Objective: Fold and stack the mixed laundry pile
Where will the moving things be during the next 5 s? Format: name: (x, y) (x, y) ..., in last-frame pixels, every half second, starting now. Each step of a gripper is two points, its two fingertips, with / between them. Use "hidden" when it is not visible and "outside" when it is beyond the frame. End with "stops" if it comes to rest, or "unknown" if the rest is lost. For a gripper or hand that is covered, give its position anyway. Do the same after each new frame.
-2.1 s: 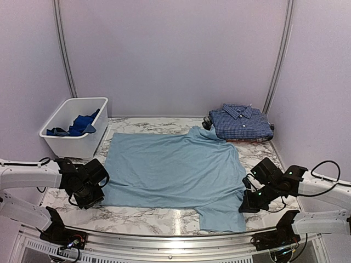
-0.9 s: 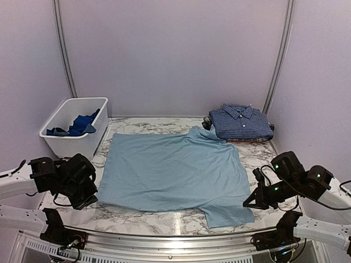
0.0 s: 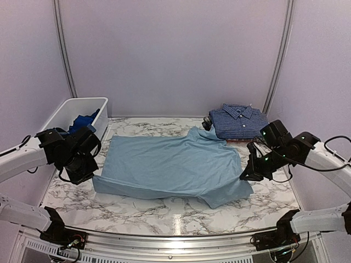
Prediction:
robot's left gripper: (92, 176)/(92, 176) (96, 168)/(96, 168) (98, 163)/(98, 163) (99, 165)/(99, 165) (98, 164)/(98, 164) (93, 164)/(102, 161) (88, 181)/(100, 176) (91, 190)/(101, 185) (97, 185)/(102, 183) (98, 188)/(98, 188) (97, 189)/(97, 189)
robot's right gripper: (241, 177)/(241, 177) (236, 164)/(236, 164) (229, 159)/(229, 159) (226, 160)/(226, 160) (223, 153)/(223, 153) (222, 153)/(229, 155) (236, 176)/(243, 178) (237, 180)/(244, 181) (240, 184)/(241, 184) (247, 193)/(247, 193) (241, 180)/(249, 181)

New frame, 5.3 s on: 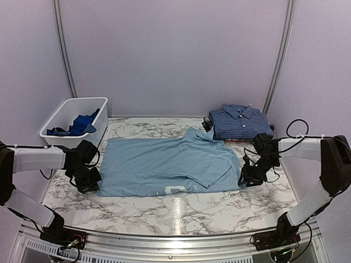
light blue T-shirt: (172, 165) (172, 166) (173, 173) stops
robot's left gripper: (97, 189)/(97, 189) (97, 189)/(97, 189) (90, 194)/(96, 192) (128, 164)/(141, 164) (203, 183)/(210, 188) (206, 193)/(212, 200) (203, 198)/(208, 205) (205, 194)/(210, 202) stops
robot's right gripper: (239, 184)/(247, 185) (244, 187)/(244, 187) (247, 197)/(252, 199) (240, 173)/(245, 175) (235, 174)/(240, 176) (233, 175)/(237, 177) (232, 178)/(237, 179) (234, 180)/(236, 180) (233, 180)/(236, 181) (232, 176)/(235, 176) (232, 180)/(235, 180)

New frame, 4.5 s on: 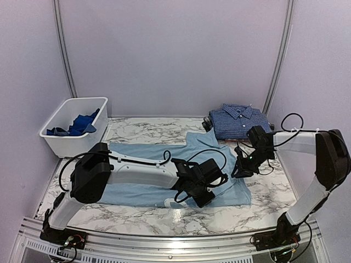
light blue T-shirt: (173, 173) (173, 173) (173, 173) (173, 173) (173, 173) (173, 173) (173, 173) (173, 173) (174, 174) (175, 177) (176, 181)
robot's left gripper: (205, 196)/(209, 202) (206, 197)/(208, 200) (206, 197)/(209, 201) (209, 195)/(209, 195) (204, 178)/(204, 178) (191, 164)/(191, 164) (179, 158)/(185, 163) (151, 150)/(171, 156) (119, 185)/(141, 187) (114, 203)/(136, 205) (114, 179)/(137, 178)
robot's right gripper: (232, 176)/(235, 177) (232, 180)/(234, 180) (234, 181)/(235, 181) (235, 178)/(235, 178) (230, 163)/(230, 163) (223, 159)/(223, 159) (215, 152)/(219, 154) (217, 159)/(223, 161) (222, 186)/(227, 188) (230, 194)/(235, 197) (228, 175)/(233, 177)

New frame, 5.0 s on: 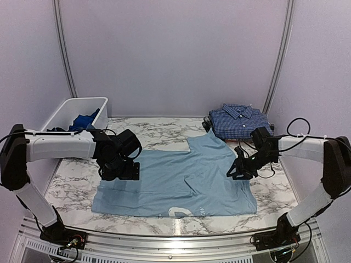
robot's left gripper: (114, 178)/(137, 178) (108, 193)/(129, 191) (112, 172)/(133, 168) (113, 144)/(133, 142) (115, 145)/(133, 144) (112, 144)/(123, 145) (109, 150)/(115, 153) stops
robot's right gripper: (227, 175)/(233, 178) (226, 187)/(231, 189) (226, 159)/(232, 161) (219, 141)/(225, 141) (215, 143)/(220, 143) (216, 143)/(216, 143) stops

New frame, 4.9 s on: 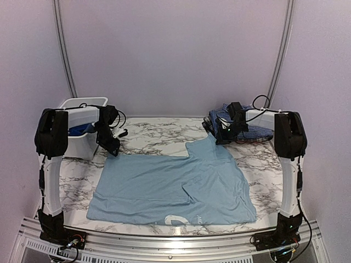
light blue T-shirt: (176, 187) (176, 187) (176, 185) (177, 183) (179, 181) (181, 179) (180, 178) (180, 183) (180, 185) stops
robot's left gripper: (110, 151)/(116, 155) (110, 153)/(113, 155) (112, 152)/(112, 152) (109, 151)/(109, 151) (114, 168)/(114, 168) (116, 153)/(116, 153) (110, 150)/(110, 150) (109, 165)/(109, 165) (110, 165)/(110, 165) (113, 171)/(113, 171) (110, 174)/(110, 174)
robot's right gripper: (216, 144)/(216, 144) (216, 143)/(216, 143) (216, 137)/(216, 137) (220, 139)/(220, 139) (218, 170)/(218, 170) (224, 147)/(224, 147) (230, 135)/(230, 135) (238, 151)/(238, 151) (239, 155)/(239, 155) (243, 169)/(243, 169) (244, 171)/(244, 171)

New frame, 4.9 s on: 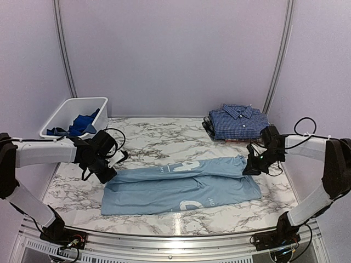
robot's left gripper: (111, 175)/(111, 175) (107, 167)/(114, 177) (122, 123)/(139, 131) (153, 142)/(169, 148) (152, 143)/(168, 149) (152, 143)/(167, 149) (150, 145)/(166, 151) (147, 144)/(164, 151) (143, 140)/(160, 148) (138, 144)/(155, 152) (131, 151)/(150, 155)
robot's right gripper: (243, 173)/(243, 173) (242, 174)/(248, 176) (238, 151)/(244, 153) (223, 152)/(228, 153) (223, 163)/(228, 164) (223, 165)/(226, 165) (222, 164)/(227, 165) (224, 168)/(224, 168) (225, 174)/(225, 174) (224, 187)/(229, 186) (225, 167)/(232, 168)

